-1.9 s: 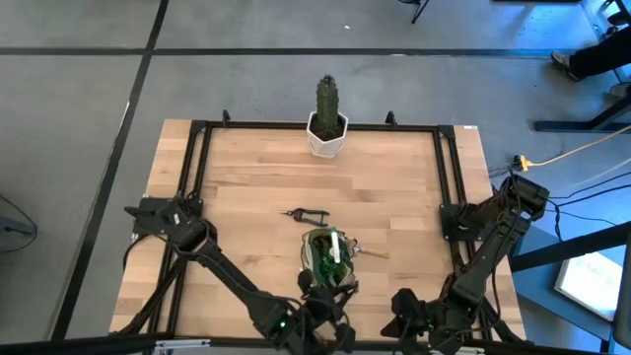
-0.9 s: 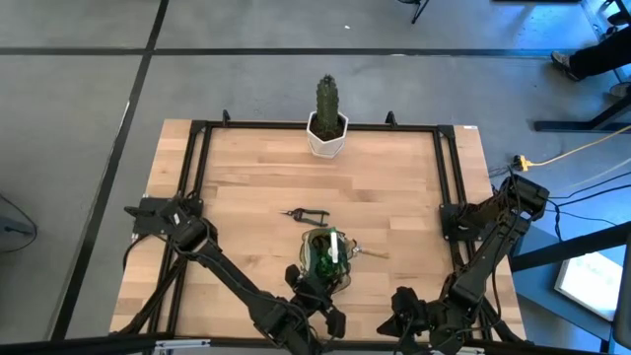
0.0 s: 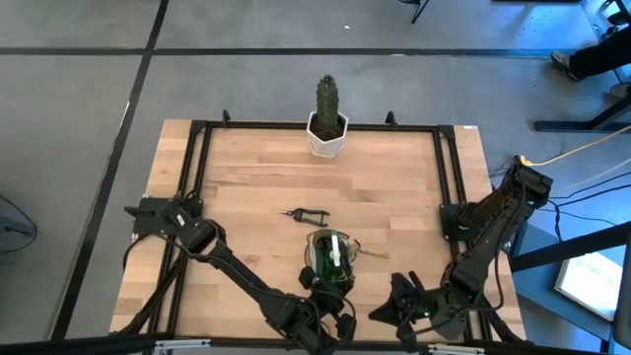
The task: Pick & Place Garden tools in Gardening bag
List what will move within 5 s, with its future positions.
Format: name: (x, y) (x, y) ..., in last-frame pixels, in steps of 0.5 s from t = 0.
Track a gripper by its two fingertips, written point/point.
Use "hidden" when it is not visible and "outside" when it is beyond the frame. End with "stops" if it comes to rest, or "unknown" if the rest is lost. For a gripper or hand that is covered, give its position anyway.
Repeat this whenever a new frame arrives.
robot's left gripper: (346, 285)/(349, 288) (344, 289)/(347, 294) (340, 286)/(347, 295) (343, 275)/(349, 285) (360, 279)/(365, 290) (361, 276)/(365, 282) (353, 286)/(353, 286) (343, 292)/(343, 292) (340, 296)/(341, 296) (341, 289)/(341, 289) (337, 286)/(337, 286)

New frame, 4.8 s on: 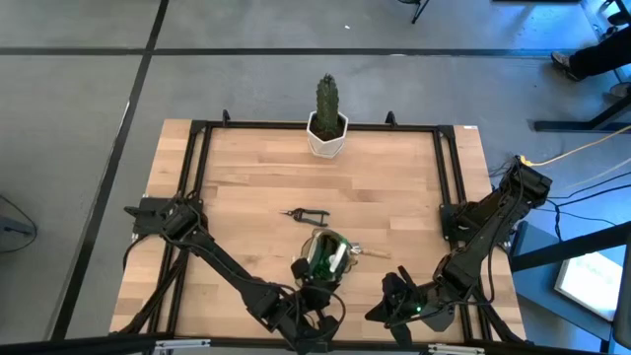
green gardening bag: (326, 258) (321, 255) (316, 251) stops
robot's left gripper: (336, 284)/(337, 284) (337, 281)/(337, 281) (334, 278)/(335, 280) (328, 280)/(330, 284) (332, 277)/(334, 282) (337, 275)/(337, 276) (328, 274)/(328, 274) (328, 272)/(328, 272) (327, 275)/(327, 275) (326, 262)/(328, 266) (295, 276)/(295, 276)
robot's right gripper: (366, 317)/(366, 317) (365, 317)/(365, 317) (369, 326)/(369, 326) (365, 306)/(364, 296) (366, 290)/(362, 280) (358, 275)/(355, 266) (352, 267)/(349, 259) (349, 266)/(344, 257) (346, 267)/(337, 250) (357, 267)/(352, 249) (354, 283)/(349, 266)

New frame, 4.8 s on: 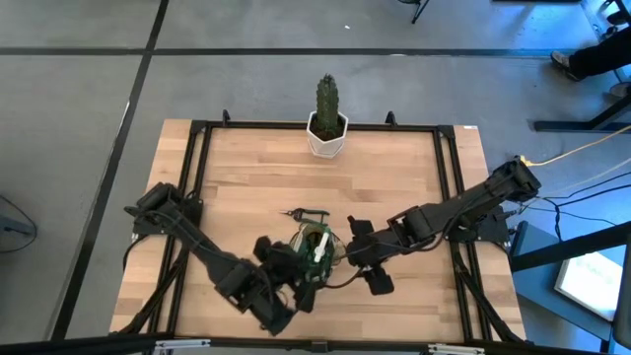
robot's left gripper: (307, 259)/(308, 259) (276, 292)/(276, 292) (280, 303)/(280, 303) (294, 302)/(294, 304) (299, 273)/(298, 288) (295, 276)/(294, 289) (297, 284)/(297, 288) (301, 286)/(301, 286) (303, 281)/(303, 281) (303, 281)/(303, 281) (313, 280)/(313, 280)
robot's right gripper: (355, 277)/(350, 259) (339, 289)/(335, 274) (333, 300)/(330, 283) (331, 297)/(331, 280) (334, 300)/(333, 282) (332, 297)/(332, 279) (329, 295)/(329, 277) (327, 296)/(327, 279) (329, 293)/(329, 286) (331, 287)/(331, 285) (332, 288)/(332, 287)

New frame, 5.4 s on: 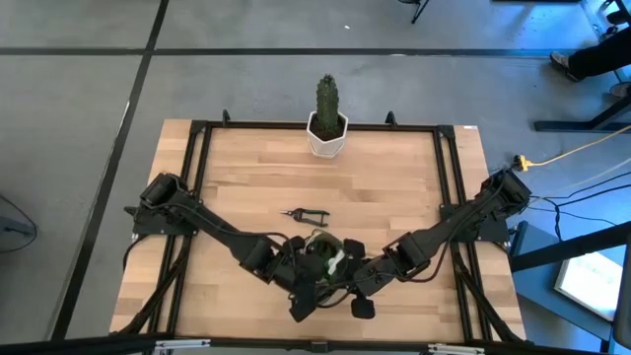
green gardening bag: (323, 260) (326, 257) (330, 255) (333, 252) (336, 248) (326, 248) (323, 249) stops
robot's left gripper: (318, 278)/(318, 278) (326, 273)/(326, 273) (326, 273)/(326, 273) (329, 272)/(329, 272) (324, 271)/(324, 271) (319, 272)/(319, 272) (309, 272)/(309, 272) (306, 269)/(307, 271) (312, 267)/(316, 280) (308, 240)/(314, 253) (312, 211)/(318, 222)
robot's right gripper: (336, 288)/(336, 288) (336, 284)/(336, 283) (334, 286)/(334, 285) (339, 274)/(339, 274) (337, 278)/(337, 278) (333, 283)/(332, 274) (328, 288)/(327, 275) (329, 292)/(327, 278) (328, 289)/(327, 275) (333, 287)/(332, 273) (349, 274)/(349, 260)

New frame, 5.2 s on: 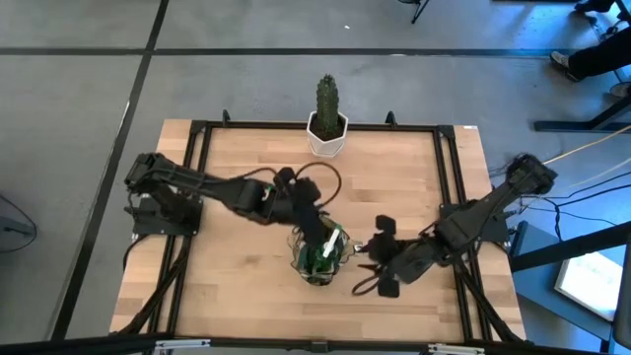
robot's left gripper: (316, 195)/(322, 206) (338, 175)/(343, 181) (338, 172)/(342, 177) (339, 162)/(339, 165) (327, 156)/(326, 158) (332, 174)/(330, 177) (333, 178)/(331, 180) (334, 190)/(332, 192) (336, 188)/(334, 190) (331, 192)/(330, 194) (287, 200)/(287, 203)
robot's right gripper: (358, 266)/(358, 252) (378, 236)/(379, 224) (385, 226)/(385, 218) (385, 207)/(386, 200) (374, 203)/(375, 198) (378, 230)/(375, 225) (377, 244)/(375, 237) stops

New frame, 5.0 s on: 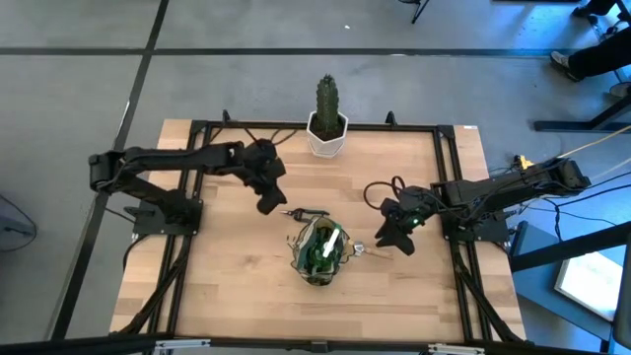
robot's left gripper: (287, 200)/(287, 203) (287, 213)/(286, 217) (296, 208)/(293, 222) (299, 209)/(295, 226) (299, 214)/(295, 231) (300, 199)/(298, 215) (298, 186)/(302, 201) (297, 186)/(306, 194) (253, 207)/(261, 212) (252, 220)/(258, 223) (262, 210)/(265, 214)
robot's right gripper: (376, 246)/(375, 238) (374, 241)/(374, 233) (373, 239)/(373, 231) (368, 224)/(370, 217) (367, 198)/(371, 192) (357, 202)/(360, 196) (357, 202)/(360, 196) (354, 201)/(359, 196) (329, 200)/(335, 196) (320, 201)/(326, 196) (315, 208)/(321, 203)

